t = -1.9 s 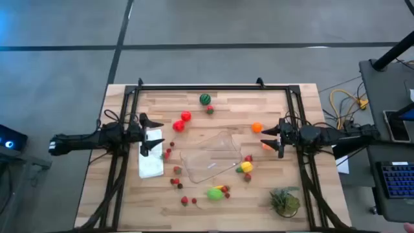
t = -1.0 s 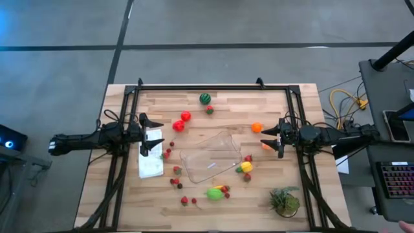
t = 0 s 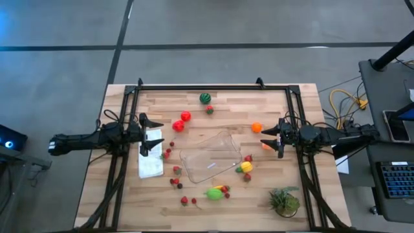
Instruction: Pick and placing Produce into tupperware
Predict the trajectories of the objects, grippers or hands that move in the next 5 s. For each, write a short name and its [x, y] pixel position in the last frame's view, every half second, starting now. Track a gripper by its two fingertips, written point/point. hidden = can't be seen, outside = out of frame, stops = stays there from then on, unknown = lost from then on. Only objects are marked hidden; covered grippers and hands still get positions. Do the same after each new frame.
robot's left gripper: [165, 127]/[166, 140] [165, 127]/[166, 140] [165, 127]/[166, 140] [165, 127]/[166, 140] [163, 121]/[165, 131] [159, 113]/[161, 118] [159, 113]/[161, 118] [160, 114]/[162, 119] [161, 115]/[165, 120] stops
robot's right gripper: [260, 140]/[261, 132] [262, 132]/[262, 126] [270, 119]/[269, 112] [282, 102]/[281, 94] [282, 87]/[280, 81] [266, 81]/[268, 79] [256, 114]/[263, 111] [270, 134]/[279, 130] [266, 135]/[276, 134] [263, 139]/[276, 139] [262, 145]/[275, 145]

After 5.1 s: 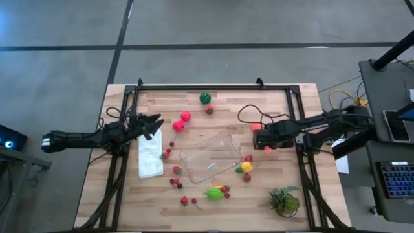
peach: [268, 146] [268, 146] [268, 146] hidden [223, 140] [219, 145] [219, 145] stops
robot's left gripper: [162, 116]/[165, 121] [162, 116]/[165, 121] [162, 116]/[166, 122] [162, 117]/[166, 122] [162, 114]/[165, 119] [161, 112]/[163, 116] [170, 106]/[176, 117] [169, 124]/[178, 130] [172, 117]/[183, 118] [176, 115]/[181, 125] [177, 119]/[179, 131]
robot's right gripper: [262, 147]/[275, 146] [263, 148]/[274, 147] [254, 145]/[264, 144] [224, 140]/[232, 134] [216, 148]/[224, 139] [219, 128]/[231, 117] [228, 109]/[241, 99] [239, 108]/[252, 98] [242, 107]/[254, 95] [241, 105]/[255, 97] [242, 106]/[256, 99]

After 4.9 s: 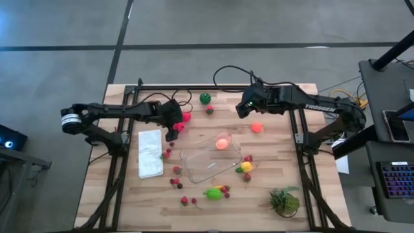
red pomegranate: [179, 126] [179, 127] [179, 126] [179, 126] [182, 122] [192, 130] [204, 145] [213, 161] [218, 165] stops
robot's left gripper: [177, 119]/[179, 131] [179, 121]/[180, 132] [181, 120]/[182, 130] [181, 120]/[182, 129] [179, 119]/[180, 128] [195, 124]/[196, 130] [210, 141]/[212, 147] [213, 145]/[217, 150] [203, 130]/[207, 136] [177, 109]/[185, 115] [179, 114]/[187, 121]
robot's right gripper: [242, 105]/[256, 99] [242, 105]/[257, 99] [244, 109]/[258, 101] [244, 108]/[257, 100] [244, 108]/[257, 100] [240, 106]/[253, 97] [241, 109]/[251, 98] [241, 110]/[251, 98] [241, 108]/[252, 97] [240, 100]/[252, 91] [240, 99]/[252, 90]

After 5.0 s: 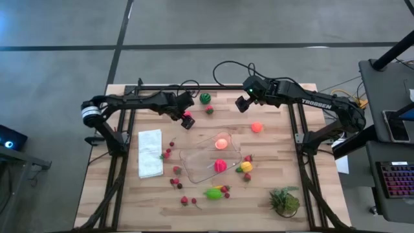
red apple: [186, 116] [189, 116] [190, 116] [190, 116] [190, 116] [190, 116] [190, 116] [191, 114] [194, 123] [200, 142] [200, 155]
robot's left gripper: [179, 114]/[187, 121] [182, 114]/[190, 121] [186, 111]/[195, 117] [186, 110]/[195, 117] [186, 112]/[195, 119] [187, 113]/[194, 119] [188, 114]/[194, 119] [190, 111]/[197, 116] [193, 116]/[199, 121] [198, 139]/[203, 145] [197, 152]/[204, 157]

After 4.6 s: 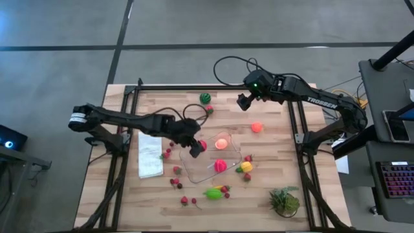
red apple: [201, 146] [200, 157] [200, 169] stops
robot's left gripper: [198, 143]/[204, 149] [196, 153]/[203, 156] [194, 153]/[203, 157] [193, 143]/[202, 147] [190, 102]/[200, 104] [195, 91]/[204, 93] [196, 93]/[206, 96] [197, 92]/[207, 95] [197, 93]/[207, 97] [197, 95]/[206, 98] [201, 92]/[211, 94]

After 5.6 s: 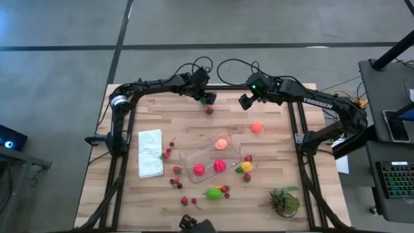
robot's left gripper: [202, 96]/[211, 100] [201, 95]/[213, 99] [203, 93]/[214, 98] [203, 93]/[215, 98] [198, 93]/[211, 95] [199, 98]/[212, 100] [202, 95]/[214, 97] stops

